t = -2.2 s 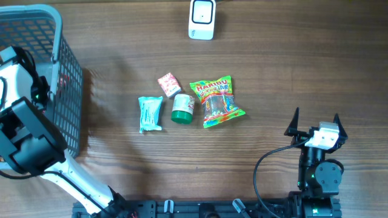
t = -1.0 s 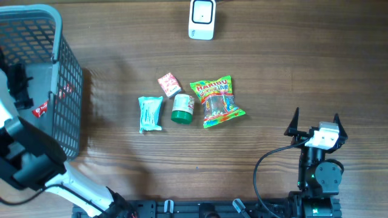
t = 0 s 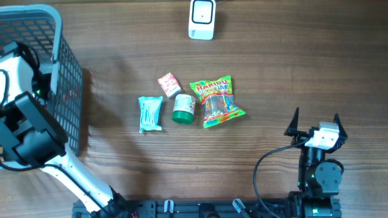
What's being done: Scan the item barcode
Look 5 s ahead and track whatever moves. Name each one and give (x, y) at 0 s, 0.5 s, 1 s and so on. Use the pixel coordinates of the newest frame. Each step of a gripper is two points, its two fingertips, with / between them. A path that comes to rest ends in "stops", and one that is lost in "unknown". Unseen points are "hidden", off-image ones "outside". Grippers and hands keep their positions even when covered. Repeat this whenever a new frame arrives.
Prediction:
red stick sachet: (59, 99) (85, 71) (113, 41) (222, 60) (242, 91) (246, 97) stops
robot's left gripper: (59, 103)/(59, 103) (10, 83)/(10, 83) (71, 34)/(71, 34) (219, 52)/(219, 52) (247, 93)/(248, 93) (228, 79)/(256, 78) (199, 21)/(242, 17) outside outside outside outside
robot's right gripper: (298, 108)/(334, 113) (298, 108)/(334, 113) (298, 108)/(334, 113) (298, 108)/(334, 113) (298, 108)/(334, 113) (298, 108)/(334, 113) (298, 108)/(334, 113) (298, 108)/(334, 113) (298, 108)/(334, 113) (293, 107)/(329, 110) (267, 117)/(283, 109)

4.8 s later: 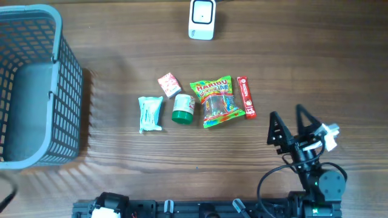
small jar with green lid: (183, 109) (183, 109) (183, 109) (183, 109) (183, 109) (183, 109) (183, 109) (183, 109) (184, 109) (185, 115) (181, 132)
robot's left gripper: outside outside outside outside outside outside (22, 152)/(59, 135) (71, 127)/(105, 118) (72, 132)/(105, 120) (73, 135)/(105, 123) (73, 135)/(105, 123)
robot's right gripper: (273, 113)/(295, 106) (268, 115)/(285, 108) (282, 83)/(310, 97) (259, 84)/(289, 95) (229, 85)/(259, 91) (181, 101)/(212, 104) (172, 104)/(201, 109) (168, 107)/(196, 115) (174, 112)/(194, 118) (175, 118)/(193, 122) (170, 138)/(188, 144)

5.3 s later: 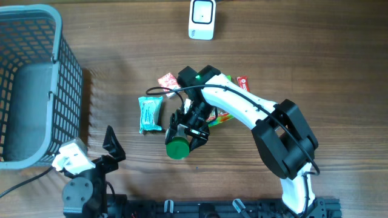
small jar with green lid: (179, 143) (185, 151) (182, 152) (183, 149) (183, 148) (183, 148) (183, 148) (183, 148) (183, 148) (183, 143) (184, 137)
robot's left gripper: (77, 141)/(109, 129) (84, 158)/(115, 145) stops
robot's right gripper: (168, 144)/(187, 151) (173, 150)/(195, 158) (176, 152)/(200, 160) (181, 127)/(209, 135) (179, 124)/(209, 140) (174, 126)/(200, 146) (171, 132)/(196, 150) (171, 140)/(196, 155) (171, 146)/(193, 159) (173, 148)/(191, 156) (170, 139)/(191, 140)

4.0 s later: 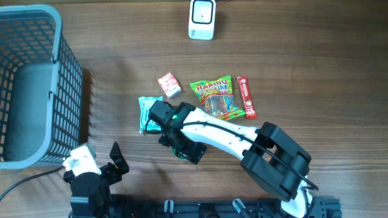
small jar with green lid: (183, 148) (183, 143) (184, 137) (187, 135) (201, 144) (207, 139) (212, 125) hidden hidden hidden (197, 59)
robot's right gripper: (171, 146)/(193, 159) (173, 148)/(191, 156) (170, 139)/(191, 140) (175, 138)/(197, 138) (185, 146)/(209, 146) (191, 140)/(215, 140) (194, 116)/(218, 116) (196, 83)/(220, 84) (199, 72)/(222, 71) (203, 60)/(225, 60) (183, 64)/(203, 63)

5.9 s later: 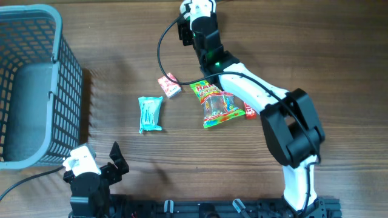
small jar with green lid: (192, 15) hidden hidden hidden hidden hidden (387, 102) (387, 98) hidden (387, 98) (387, 98)
robot's right gripper: (182, 14)/(202, 9) (200, 7)/(219, 4) (196, 7)/(216, 4) (222, 1)/outside (347, 27)/(367, 39) outside outside outside (237, 72)/(267, 75) (208, 106)/(235, 96) (202, 109)/(228, 98)

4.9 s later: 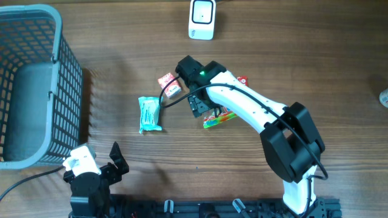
green Haribo candy bag: (217, 101) (218, 101) (199, 100) (176, 104) (150, 82) (155, 79) (177, 53) (205, 10) (213, 0) (219, 0) hidden
robot's right gripper: (203, 108)/(229, 97) (212, 111)/(224, 106) (198, 109)/(199, 109) (174, 115)/(174, 115) (150, 95)/(150, 95) (148, 90)/(148, 90) (199, 68)/(200, 68) (202, 1)/(203, 0) (198, 3)/(199, 3) outside outside

